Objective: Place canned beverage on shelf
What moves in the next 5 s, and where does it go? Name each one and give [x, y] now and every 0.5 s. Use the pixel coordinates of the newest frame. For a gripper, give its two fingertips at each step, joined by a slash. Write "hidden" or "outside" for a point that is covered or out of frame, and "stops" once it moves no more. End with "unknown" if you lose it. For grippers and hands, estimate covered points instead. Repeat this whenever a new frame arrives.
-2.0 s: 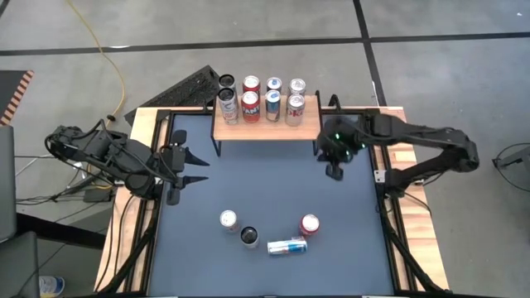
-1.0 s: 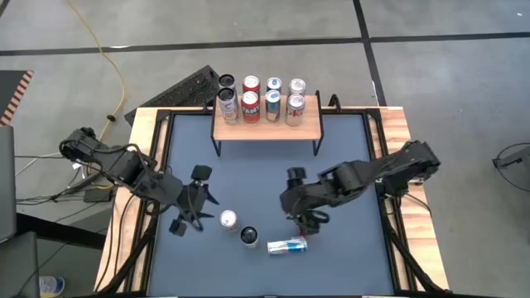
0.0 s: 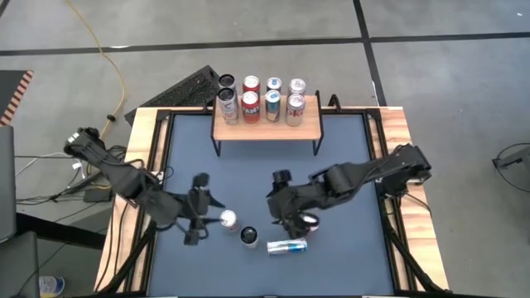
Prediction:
tall white can with black top: [250, 238] [250, 238] [250, 238] [250, 238] [250, 238] [250, 238] [245, 242] [241, 219] [236, 206] [230, 198] [226, 193]
robot's left gripper: [226, 210]/[224, 221] [245, 229]/[239, 245] [254, 222]/[246, 242] [256, 229]/[248, 248] [256, 230]/[249, 249] [255, 233]/[248, 247] [249, 238]/[237, 251] [238, 215]/[226, 231] [232, 161]/[224, 179] [237, 160]/[226, 176] [223, 186]/[207, 199]
robot's right gripper: [274, 224]/[268, 201] [300, 207]/[296, 183] [304, 208]/[300, 183] [306, 212]/[302, 188] [306, 212]/[302, 188] [306, 212]/[302, 188] [308, 217]/[302, 192] [307, 211]/[303, 186] [306, 195]/[302, 170] [305, 175]/[303, 150] [279, 189]/[274, 165]

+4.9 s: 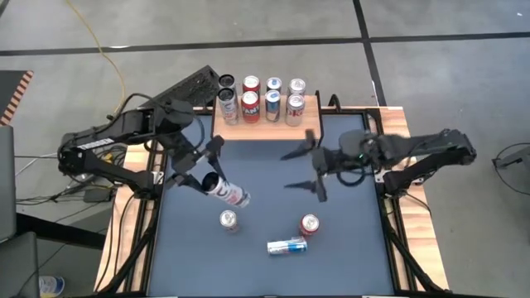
tall white can with black top: [226, 190] [224, 206] [221, 222] [221, 227] [224, 222] [225, 221] [230, 219] stops
robot's left gripper: [224, 181]/[208, 194] [226, 199]/[209, 209] [220, 221]/[203, 228] [220, 226]/[204, 231] [224, 221]/[208, 226] [226, 221]/[210, 226] [233, 220]/[217, 225] [234, 220]/[218, 225] [237, 219]/[220, 226] [236, 213]/[220, 225] [238, 214]/[223, 225]
robot's right gripper: [284, 184]/[280, 159] [263, 215]/[255, 193] [249, 228]/[239, 208] [244, 228]/[233, 209] [239, 226]/[229, 207] [235, 231]/[225, 213] [236, 232]/[226, 215] stops

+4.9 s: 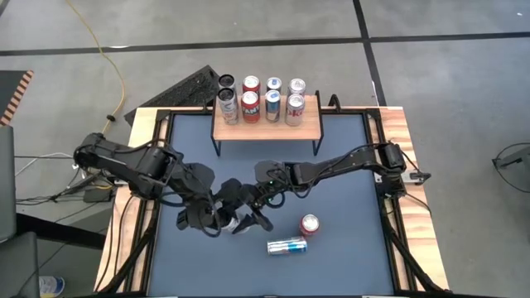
tall white can with black top: [229, 219] [226, 210] [225, 194] [230, 168] [234, 142] [235, 132] [236, 125] stops
robot's left gripper: [238, 214]/[222, 225] [242, 207]/[228, 220] [230, 192]/[221, 210] [206, 189]/[198, 210] [201, 193]/[194, 214] stops
robot's right gripper: [232, 229]/[225, 218] [232, 228]/[225, 217] [221, 189]/[218, 177] [220, 156]/[219, 143] [231, 139]/[232, 127] [231, 133]/[233, 122] [231, 128]/[235, 118] [231, 130]/[236, 117] [232, 131]/[237, 118] [235, 131]/[242, 118] [237, 134]/[245, 121]

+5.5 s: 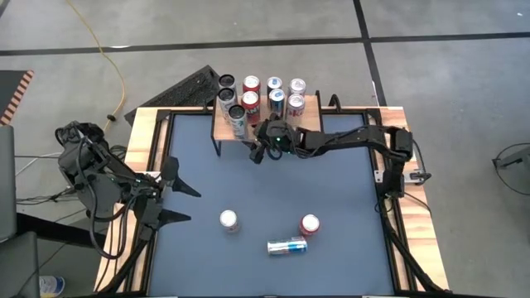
robot's right gripper: [243, 140]/[251, 126] [254, 127]/[259, 119] [252, 113]/[252, 112] [247, 111]/[247, 111] [250, 104]/[250, 104] [249, 122]/[249, 122] [245, 115]/[245, 115] [245, 123]/[245, 123] [244, 119]/[244, 119] [243, 113]/[243, 113] [245, 112]/[245, 112]

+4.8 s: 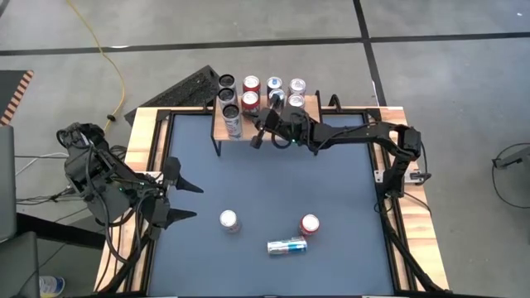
robot's right gripper: [244, 112]/[244, 112] [242, 115]/[242, 115] [242, 112]/[242, 112] [240, 117]/[240, 117] [240, 116]/[240, 116] [277, 107]/[277, 107] [296, 115]/[296, 115] [296, 112]/[296, 112] [286, 103]/[286, 103] [282, 96]/[282, 96] [279, 100]/[279, 100]

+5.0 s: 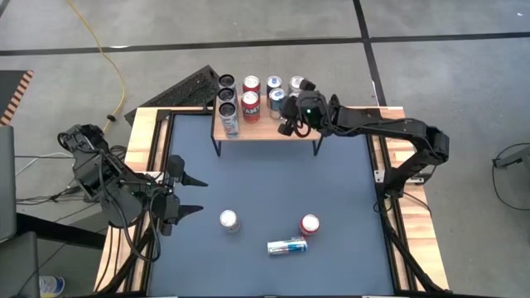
robot's left gripper: [208, 187]/[204, 207] [208, 186]/[204, 207] [208, 186]/[204, 207] [208, 186]/[204, 207] [208, 186]/[204, 207] [209, 188]/[206, 209] [218, 202]/[214, 223] [220, 205]/[215, 226] stops
robot's right gripper: [279, 100]/[279, 100] [282, 98]/[282, 98] [288, 93]/[288, 93] [286, 96]/[286, 96] [284, 98]/[284, 98] [297, 112]/[297, 112] [321, 180]/[321, 176] [312, 227]/[313, 208] [308, 232]/[308, 214] [307, 234]/[308, 216] [310, 228]/[311, 213]

